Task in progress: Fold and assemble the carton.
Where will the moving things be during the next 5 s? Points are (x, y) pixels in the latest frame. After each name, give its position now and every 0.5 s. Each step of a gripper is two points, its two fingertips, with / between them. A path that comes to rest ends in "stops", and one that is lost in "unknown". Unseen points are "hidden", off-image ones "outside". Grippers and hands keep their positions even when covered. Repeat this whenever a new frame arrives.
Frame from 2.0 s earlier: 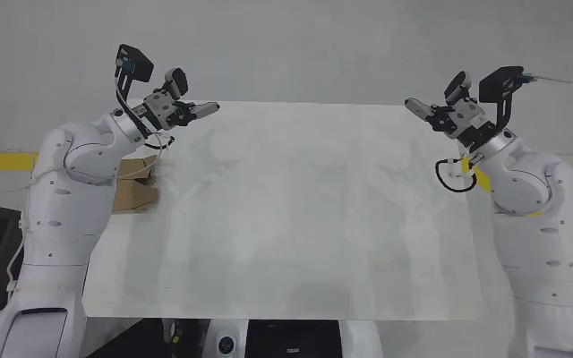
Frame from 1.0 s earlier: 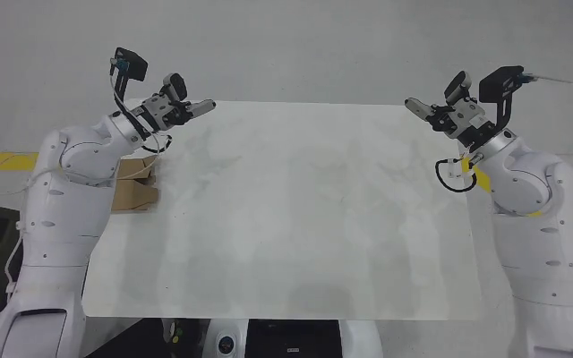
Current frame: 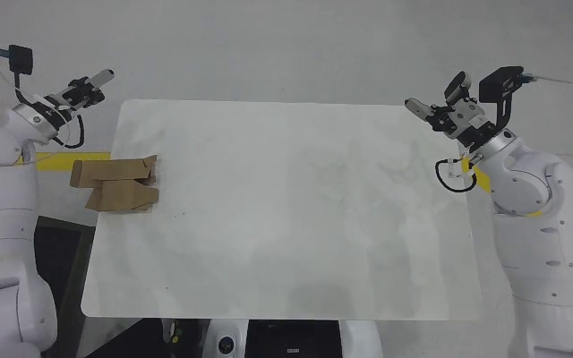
brown cardboard carton: (119, 183) (119, 183) (119, 183) (119, 183) (119, 168) (120, 149) (120, 131) (155, 95) (203, 73) (248, 94) (269, 129)
robot's left gripper: (96, 87)/(111, 72) (62, 113)/(81, 87) (54, 150)/(76, 118) (65, 176)/(92, 150) (73, 182)/(95, 159) (84, 158)/(84, 158) (71, 112)/(71, 112) (103, 60)/(103, 60) (156, 23)/(156, 23) (216, 52)/(216, 52) (245, 83)/(245, 83)
robot's right gripper: (405, 103)/(449, 76) (405, 103)/(449, 76) (405, 103)/(449, 76) (405, 103)/(449, 76) (405, 103)/(449, 76) (405, 103)/(449, 76) (405, 103)/(449, 76) (405, 103)/(449, 76) (405, 103)/(449, 76) (405, 103)/(449, 76) (390, 116)/(419, 92)

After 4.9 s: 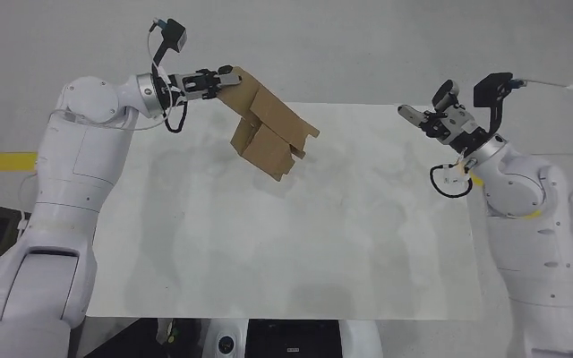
brown cardboard carton: (268, 124) (277, 145) (278, 158) (279, 171) (279, 184) (278, 196) (280, 196) (295, 152) (296, 130) (298, 120) (298, 121)
robot's left gripper: (242, 79)/(242, 79) (253, 97)/(253, 97) (258, 110)/(258, 110) (264, 126)/(264, 126) (270, 139)/(270, 139) (271, 144)/(271, 144) (268, 138)/(268, 140) (251, 118)/(248, 119) (265, 134)/(268, 132) (272, 144)/(276, 142) (275, 144)/(275, 144)
robot's right gripper: (398, 110)/(436, 85) (350, 130)/(361, 108) (331, 138)/(335, 118) (312, 166)/(310, 144) (289, 182)/(288, 161) (277, 188)/(276, 183) (277, 186)/(277, 186) (297, 140)/(297, 140) (302, 113)/(301, 113) (307, 106)/(307, 106) (309, 106)/(309, 106)

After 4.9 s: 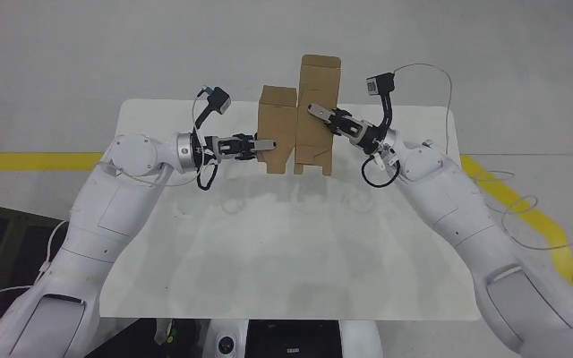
brown cardboard carton: (300, 119) (291, 127) (288, 170) (286, 170) (284, 172) (285, 181) (287, 180) (289, 167) (291, 151) (291, 146) (291, 143)
robot's left gripper: (276, 144)/(276, 144) (264, 147)/(264, 147) (258, 179)/(258, 179) (255, 183)/(255, 183) (252, 183)/(252, 182) (255, 194)/(255, 194) (253, 194)/(253, 194) (244, 172)/(239, 156) (250, 159)/(250, 137) (249, 158)/(243, 129) (247, 151)/(230, 120)
robot's right gripper: (309, 106)/(309, 106) (334, 115)/(324, 113) (335, 148)/(321, 151) (327, 155)/(320, 157) (323, 162)/(317, 158) (307, 165)/(305, 163) (310, 165)/(309, 165) (324, 152)/(323, 152) (316, 140)/(316, 140) (321, 133)/(321, 133) (318, 135)/(318, 135)

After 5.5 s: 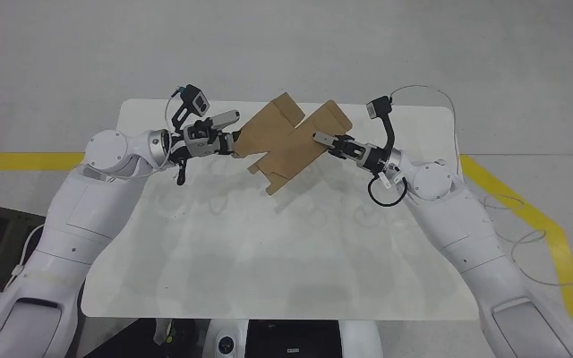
brown cardboard carton: (290, 141) (289, 141) (290, 141) (291, 141) (288, 138) (270, 146) (272, 168) (274, 177) (276, 182) (279, 181) (283, 181)
robot's left gripper: (249, 144)/(237, 113) (250, 142)/(244, 119) (253, 140)/(254, 131) (258, 147)/(260, 143) (258, 144)/(258, 144) (251, 141)/(251, 141) (260, 170)/(260, 170) (261, 182)/(261, 182) (261, 185)/(261, 185) stops
robot's right gripper: (313, 135)/(313, 135) (312, 135)/(312, 135) (313, 135)/(313, 135) (313, 135)/(313, 135) (313, 135)/(313, 135) (341, 138)/(340, 128) (309, 161)/(304, 153) (295, 165)/(293, 162) (289, 166)/(289, 164) (278, 169)/(277, 169) (271, 173)/(271, 173)

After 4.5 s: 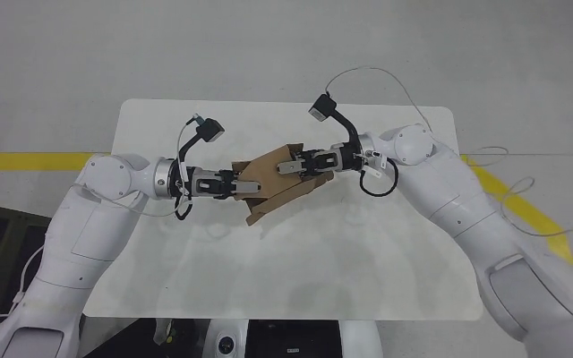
brown cardboard carton: (279, 181) (283, 181) (289, 173) (291, 169) (283, 169) (275, 171) (279, 166) (286, 159) (288, 168) (295, 166) (304, 166)
robot's left gripper: (261, 187)/(261, 187) (260, 188)/(260, 188) (256, 182)/(254, 190) (251, 180)/(241, 184) (250, 178)/(231, 178) (254, 175)/(237, 181) (256, 174)/(246, 186) (249, 165)/(233, 174) (248, 156)/(241, 163) (248, 150)/(243, 154) (255, 159)/(250, 158)
robot's right gripper: (278, 169)/(277, 169) (271, 173)/(271, 173) (276, 165)/(276, 165) (279, 161)/(279, 161) (271, 162)/(271, 162) (261, 164)/(261, 164) (258, 165)/(258, 165) (272, 151)/(272, 151) (276, 160)/(276, 159) (283, 158)/(283, 157) (293, 157)/(293, 157)

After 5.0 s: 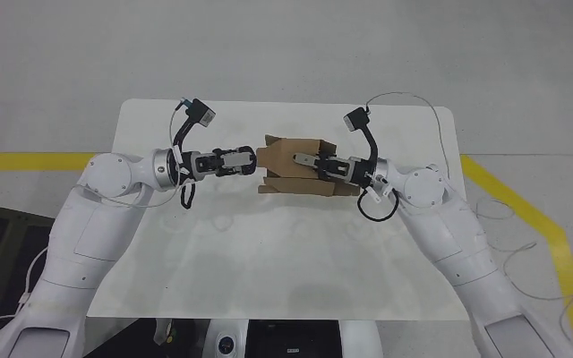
brown cardboard carton: (304, 166) (288, 179) (278, 190) (276, 192) (276, 186) (276, 180) (277, 170) (277, 155) (279, 143) (276, 137) (269, 130)
robot's left gripper: (255, 159)/(250, 158) (259, 160)/(252, 152) (257, 156)/(250, 147) (253, 152)/(245, 141) (258, 157)/(252, 149) (253, 152)/(248, 144) (246, 143)/(240, 133) (248, 148)/(242, 141) (248, 153)/(241, 148) (255, 164)/(250, 161) (257, 164)/(253, 161)
robot's right gripper: (293, 157)/(293, 157) (278, 170)/(278, 170) (266, 187)/(266, 187) (265, 189)/(265, 189) (256, 196)/(256, 196) (257, 189)/(257, 189) (268, 164)/(268, 164) (267, 146)/(267, 145) (272, 133)/(272, 133) (268, 127)/(269, 127) (251, 137)/(251, 137)

